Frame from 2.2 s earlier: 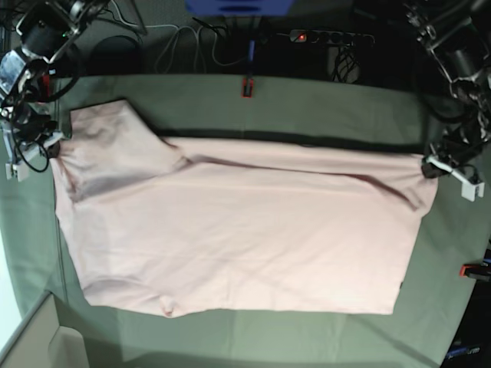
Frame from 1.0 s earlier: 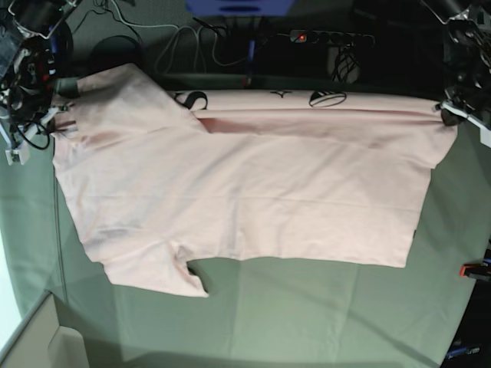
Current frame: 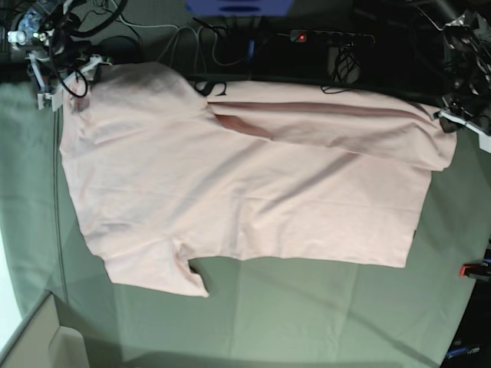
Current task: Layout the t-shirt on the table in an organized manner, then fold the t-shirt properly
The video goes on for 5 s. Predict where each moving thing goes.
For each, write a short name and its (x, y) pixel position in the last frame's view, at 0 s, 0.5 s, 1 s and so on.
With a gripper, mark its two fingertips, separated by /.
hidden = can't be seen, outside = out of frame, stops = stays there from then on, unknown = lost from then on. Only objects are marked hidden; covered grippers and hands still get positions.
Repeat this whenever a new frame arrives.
robot's right gripper: (94, 76)/(73, 73) (98, 73)/(77, 70) (75, 80)/(53, 76) (90, 81)/(66, 81) (100, 98)/(77, 97) (102, 98)/(91, 98) (102, 107)/(101, 107) (91, 166)/(90, 166) (91, 180)/(90, 180) (80, 117)/(59, 117) (71, 89)/(51, 87)

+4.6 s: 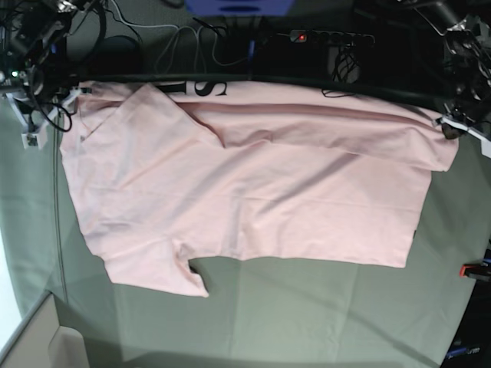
robot's left gripper: (449, 133)/(447, 134) (449, 134)/(447, 135) (449, 132)/(447, 133) (457, 126)/(441, 133) (478, 162)/(462, 171) (425, 242)/(407, 247) (419, 232)/(402, 239) (415, 230)/(397, 236) (415, 225)/(398, 231) (416, 222)/(398, 227) (415, 217)/(415, 218)
robot's right gripper: (74, 107)/(53, 107) (74, 86)/(54, 84) (71, 86)/(68, 86) (53, 93)/(42, 92) (48, 122)/(30, 120) (79, 215)/(62, 214) (99, 239)/(84, 236) (111, 235)/(96, 233) (97, 226)/(82, 224) (95, 207)/(80, 204) (90, 205)/(88, 205)

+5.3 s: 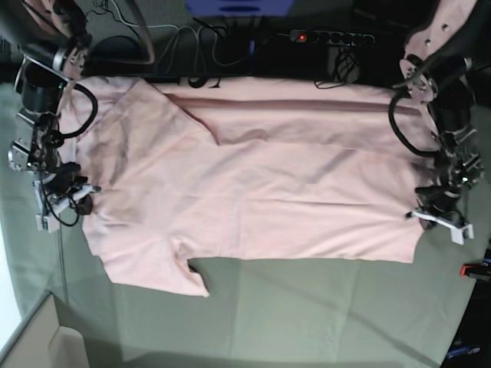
pink t-shirt: (239, 174) (239, 174) (239, 174) (239, 174) (239, 174) (239, 174) (239, 174) (238, 174) (237, 173) (237, 169) (238, 164)
robot's left gripper: (423, 223)/(423, 223) (432, 224)/(432, 224) (438, 202)/(403, 216) (436, 206)/(403, 222) (433, 209)/(397, 220) (433, 209)/(397, 220) (424, 211)/(407, 216) (415, 213)/(413, 213) (414, 213)/(413, 214) (423, 206)/(422, 206) (431, 194)/(430, 194)
robot's right gripper: (91, 207)/(89, 207) (82, 202)/(81, 202) (83, 202)/(82, 202) (83, 202)/(82, 202) (83, 202)/(82, 202) (83, 202)/(82, 202) (83, 202)/(82, 202) (83, 202)/(82, 202) (74, 200)/(73, 200) (69, 198)/(68, 197) (68, 173)/(67, 173)

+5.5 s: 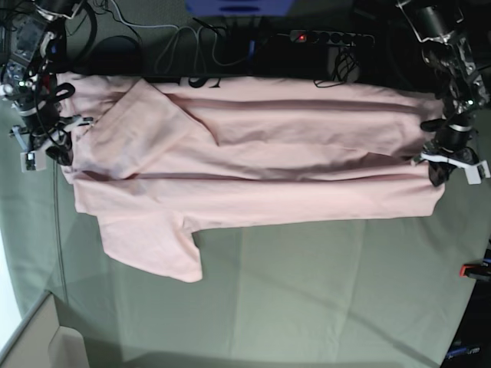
robot's left gripper: (436, 181)/(435, 182) (457, 191)/(441, 200) (459, 200)/(445, 210) (440, 196)/(425, 206) (438, 179)/(429, 185) (460, 207)/(450, 214) (432, 208)/(422, 215) (433, 201)/(422, 207) (428, 201)/(428, 201) stops
robot's right gripper: (69, 160)/(68, 160) (64, 204)/(46, 205) (88, 217)/(70, 219) (90, 226)/(72, 228) (81, 239)/(63, 241) (88, 241)/(70, 245) (88, 240)/(70, 243) (89, 239)/(71, 242) (103, 233)/(87, 234) (120, 220)/(101, 219) (117, 210)/(103, 211)

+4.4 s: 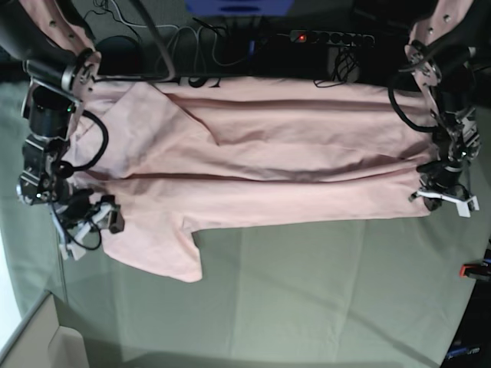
pink t-shirt: (238, 159) (238, 159) (238, 160) (239, 160) (239, 160) (239, 160) (240, 162) (245, 167) (247, 169) (242, 165) (241, 164)
robot's left gripper: (428, 201)/(428, 202) (428, 201)/(427, 201) (427, 204)/(427, 204) (435, 222)/(435, 222) (432, 213)/(432, 214) (432, 207)/(431, 207) (441, 222)/(441, 223) (452, 234)/(451, 234) (462, 254)/(461, 254) (436, 220)/(435, 220) (439, 205)/(423, 216)
robot's right gripper: (119, 226)/(100, 226) (116, 215)/(99, 214) (131, 210)/(130, 210) (101, 239)/(100, 239) (121, 211)/(98, 215) (118, 208)/(111, 208) (102, 234)/(101, 235) (83, 249)/(82, 249) (82, 253)/(81, 254) (84, 247)/(83, 247) (83, 247)/(82, 247)

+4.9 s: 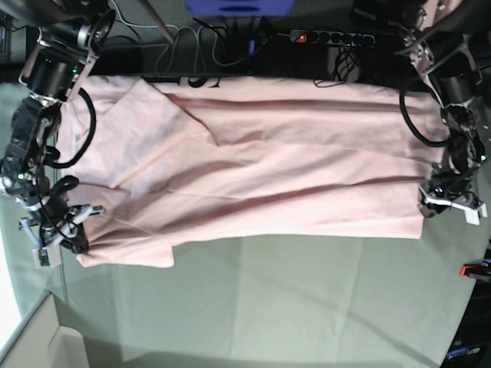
robot's left gripper: (436, 204)/(425, 213) (430, 210)/(411, 222) (424, 213)/(404, 223) (424, 224)/(412, 229) (429, 219)/(405, 229) (419, 216)/(410, 220) (415, 219)/(415, 219) (434, 224)/(415, 233) (425, 209)/(410, 217) (409, 215)/(408, 216) (421, 251)/(420, 252)
robot's right gripper: (83, 247)/(82, 247) (85, 247)/(84, 247) (88, 248)/(87, 248) (93, 240)/(92, 241) (92, 245)/(91, 245) (92, 245)/(91, 245) (92, 245)/(91, 245) (92, 245)/(91, 245) (93, 245)/(91, 245) (92, 245)/(91, 245) (91, 253)/(89, 253)

